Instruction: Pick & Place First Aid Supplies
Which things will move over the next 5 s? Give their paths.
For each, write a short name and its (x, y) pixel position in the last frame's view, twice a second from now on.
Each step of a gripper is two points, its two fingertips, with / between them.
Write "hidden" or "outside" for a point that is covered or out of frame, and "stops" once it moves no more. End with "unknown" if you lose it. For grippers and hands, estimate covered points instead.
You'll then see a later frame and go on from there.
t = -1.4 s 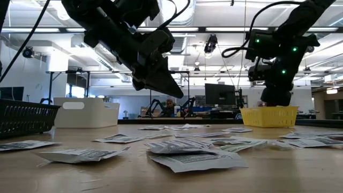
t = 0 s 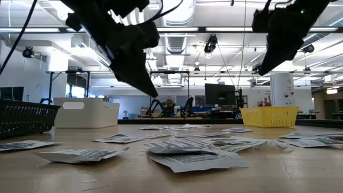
small white packet with dark label: (152, 129) (152, 129) (152, 129) (152, 129) (155, 129) (158, 130) (159, 131) (159, 131) (159, 130) (160, 128) (165, 126)
robot's left gripper: (154, 94)/(154, 94) (150, 96)/(150, 96) (146, 111)/(146, 111) (142, 124)/(142, 124) (145, 132)/(145, 132) (143, 139)/(143, 139) (142, 141)/(142, 141) (145, 140)/(145, 140) (146, 140)/(146, 140) (148, 139)/(148, 139) (156, 134)/(156, 134)
robot's right gripper: (260, 74)/(260, 74) (239, 78)/(239, 79) (218, 88)/(219, 89) (205, 99)/(206, 99) (201, 103)/(201, 102) (199, 108)/(198, 107) (184, 119)/(180, 113) (178, 134)/(173, 127) (173, 129)/(169, 122) (173, 131)/(170, 126) (173, 132)/(173, 131)

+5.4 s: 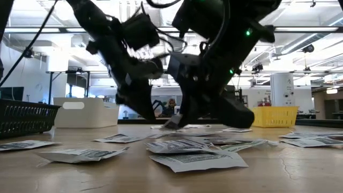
small white packet with dark label: (173, 123) (191, 93) (221, 89) (207, 76) (203, 67) (200, 62) (191, 71) (164, 81) (132, 73) (106, 83) hidden
robot's left gripper: (152, 119)/(152, 119) (155, 100)/(155, 100) (168, 85)/(168, 85) (173, 81)/(172, 81) (186, 62)/(188, 59) (188, 59)/(188, 58) (184, 66)/(184, 66) (157, 78)/(157, 78) (120, 64)/(120, 64) (103, 77)/(103, 77) (88, 97)/(88, 97)
robot's right gripper: (181, 123)/(181, 123) (199, 94)/(198, 93) (227, 91)/(227, 91) (211, 79)/(210, 79) (204, 69)/(204, 69) (202, 66)/(202, 66) (203, 67)/(202, 68) (219, 85)/(217, 87) (219, 86)/(218, 87) (220, 87)/(219, 88) (221, 89)/(220, 90)

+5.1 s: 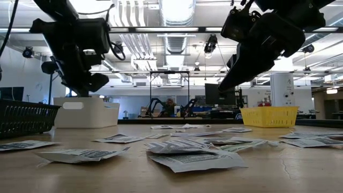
robot's left gripper: (87, 97)/(87, 97) (85, 96)/(89, 98) (98, 85)/(103, 87) (133, 66)/(135, 66) (153, 80)/(154, 78) (172, 104)/(174, 104) (179, 114)/(182, 115) (177, 125)/(179, 127) (175, 129)/(175, 129) (170, 133)/(170, 133) (169, 135)/(169, 135)
robot's right gripper: (221, 89)/(220, 90) (222, 89)/(220, 90) (229, 89)/(227, 90) (245, 88)/(241, 89) (251, 92)/(246, 92) (246, 96)/(242, 94) (242, 95)/(237, 92) (243, 97)/(238, 95) (247, 120)/(242, 117) (231, 127)/(227, 123) (225, 133)/(215, 123)

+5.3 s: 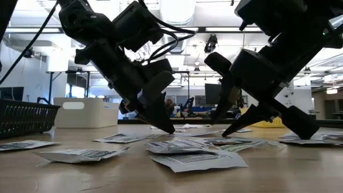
long wrapped adhesive bandage: (193, 133) (194, 133) (196, 130) (198, 126) (204, 115) (218, 86) (233, 70) (244, 80) (257, 93) (264, 100) (266, 104)
large white printed packet: (312, 141) (310, 141) (307, 142) (303, 143) stops
robot's left gripper: (168, 135)/(168, 135) (170, 136)/(170, 136) (175, 133)/(175, 133) (180, 120)/(180, 120) (169, 91)/(169, 91) (160, 89)/(160, 89) (159, 89)/(159, 89) (158, 91)/(158, 91) stops
robot's right gripper: (223, 139)/(213, 130) (218, 140)/(211, 131) (212, 135)/(209, 131) (211, 126)/(210, 125) (213, 112)/(213, 112) (226, 80)/(226, 80) (240, 62)/(240, 62) (245, 75)/(245, 75) (265, 90)/(265, 90) (267, 97)/(267, 97) (270, 100)/(270, 100)

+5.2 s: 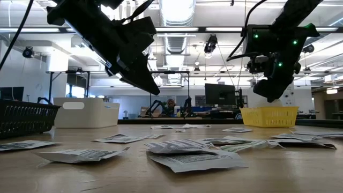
flat white wrapper: (180, 128) (180, 128) (180, 128) (180, 128) (180, 128) (180, 128) (180, 128) (180, 128) (185, 129) (190, 130) (191, 131)
robot's left gripper: (157, 91)/(157, 91) (157, 91)/(157, 91) (156, 92)/(156, 92) (150, 97)/(150, 97) (152, 102)/(152, 102) (157, 104)/(158, 105) (157, 108)/(158, 109) (157, 125)/(157, 125) (160, 132)/(160, 132) (158, 136)/(158, 136) (156, 138)/(156, 138)
robot's right gripper: (269, 101)/(270, 100) (266, 104)/(268, 101) (261, 97)/(264, 94) (259, 90)/(262, 89) (243, 86)/(244, 86) (235, 104)/(236, 104) (207, 98)/(208, 98) (194, 97)/(195, 97) (195, 106)/(196, 107) (190, 111)/(191, 112) (172, 119)/(177, 122)

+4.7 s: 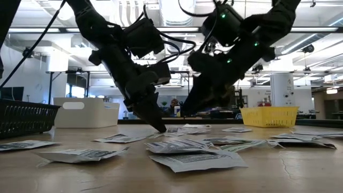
square white packet with dark label: (167, 131) (166, 131) (166, 130) (164, 131) (164, 130) (164, 130) (168, 120) (182, 103) (201, 86) (200, 69) (189, 57)
robot's left gripper: (157, 137)/(157, 137) (155, 139)/(155, 139) (154, 139)/(154, 139) (146, 146)/(146, 146) (150, 143)/(150, 143) (151, 140)/(151, 140) (145, 110)/(145, 110) (139, 103)/(141, 101) (156, 79)/(155, 72) (169, 63)/(170, 55) (178, 57)/(179, 47)
robot's right gripper: (181, 112)/(184, 114) (169, 116)/(175, 119) (169, 129)/(176, 133) (173, 125)/(177, 130) (173, 125)/(175, 128) (174, 126)/(174, 127) (177, 120)/(177, 120) (193, 98)/(193, 98) (217, 79)/(217, 79) (217, 70)/(217, 70) (204, 57)/(204, 57)

